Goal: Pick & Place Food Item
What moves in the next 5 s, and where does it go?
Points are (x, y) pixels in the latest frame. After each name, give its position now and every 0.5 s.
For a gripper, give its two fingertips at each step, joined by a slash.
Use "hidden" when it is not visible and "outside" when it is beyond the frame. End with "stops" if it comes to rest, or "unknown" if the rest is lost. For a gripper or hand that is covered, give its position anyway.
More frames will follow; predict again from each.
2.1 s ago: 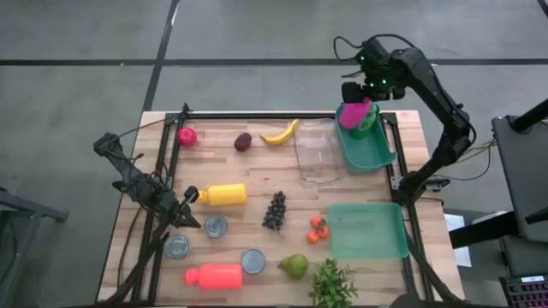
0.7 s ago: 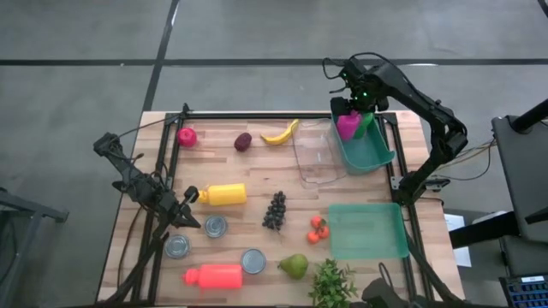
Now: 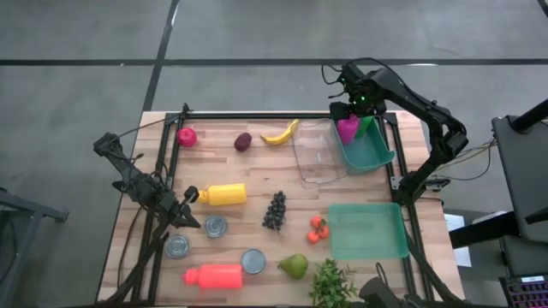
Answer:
robot's right gripper: (343, 119)/(354, 117) (344, 119)/(355, 118) (341, 120)/(355, 118) (341, 120)/(357, 118) (343, 120)/(359, 120) (329, 140)/(345, 137) (305, 177)/(315, 162) (274, 206)/(276, 184) (241, 209)/(239, 188) (233, 207)/(232, 188) (228, 202)/(228, 185)

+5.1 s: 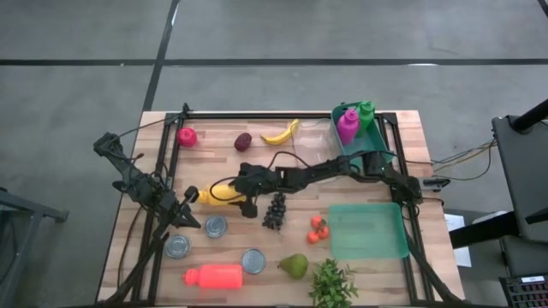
yellow squeeze bottle: (223, 195) (228, 197) (234, 200) (244, 203) (255, 206) (260, 205) (265, 196) stops
bunch of dark grapes: (275, 211) (275, 211) (275, 211) (279, 214) (285, 218) stops
robot's right gripper: (229, 202)/(229, 185) (234, 204)/(234, 187) (243, 208)/(244, 191) (262, 214)/(264, 198) (266, 215)/(269, 199) (269, 214)/(272, 198) (275, 207)/(280, 191) (275, 209)/(280, 193) (275, 210)/(280, 193) (272, 212)/(277, 192) (256, 208)/(259, 186)

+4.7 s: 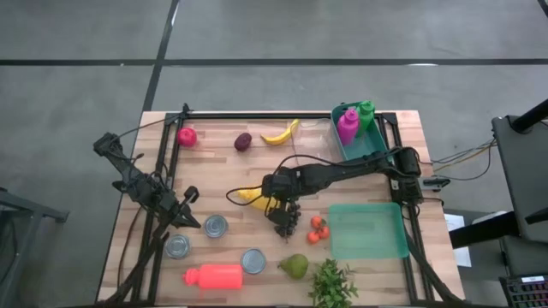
robot's right gripper: (269, 211)/(274, 190) (251, 205)/(254, 182) (243, 202)/(246, 180) (237, 203)/(240, 182) (239, 202)/(241, 181) stops

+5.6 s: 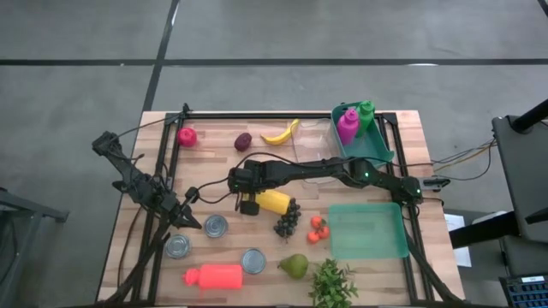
yellow squeeze bottle: (268, 200) (268, 200) (269, 200) (276, 196) (283, 192) (289, 188) stops
robot's right gripper: (242, 201)/(244, 181) (243, 197)/(244, 185) (243, 194)/(244, 187) (255, 197)/(255, 194) (259, 200)/(259, 199) (251, 200)/(251, 198) (241, 185)/(242, 183) (253, 175)/(254, 174) (258, 156)/(262, 147) (260, 162)/(266, 151) (263, 167)/(268, 155)

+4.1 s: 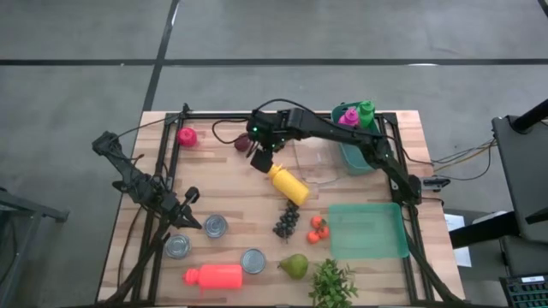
robot's right gripper: (259, 158)/(263, 148) (261, 164)/(267, 152) (263, 167)/(269, 156) (266, 176)/(271, 165) (270, 175)/(276, 164) (270, 178)/(276, 168) (270, 178)/(275, 167) (271, 177)/(275, 168) (271, 178)/(275, 168) (271, 177)/(275, 169) (259, 174)/(263, 165)

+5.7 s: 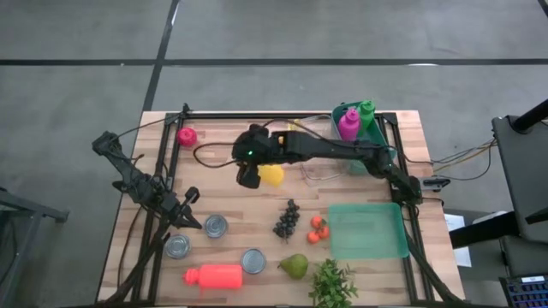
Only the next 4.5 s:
yellow squeeze bottle: (264, 168) (258, 164) (265, 168) (271, 174) (271, 180) (275, 171) (313, 145) (348, 131) (366, 130) (375, 130)
robot's right gripper: (238, 162)/(241, 150) (233, 163)/(234, 149) (258, 167)/(261, 153) (270, 172)/(273, 159) (268, 176)/(271, 164) (274, 166)/(279, 154) (308, 135)/(320, 126) (355, 116)/(368, 113) (366, 121)/(379, 119) (377, 118)/(390, 118)

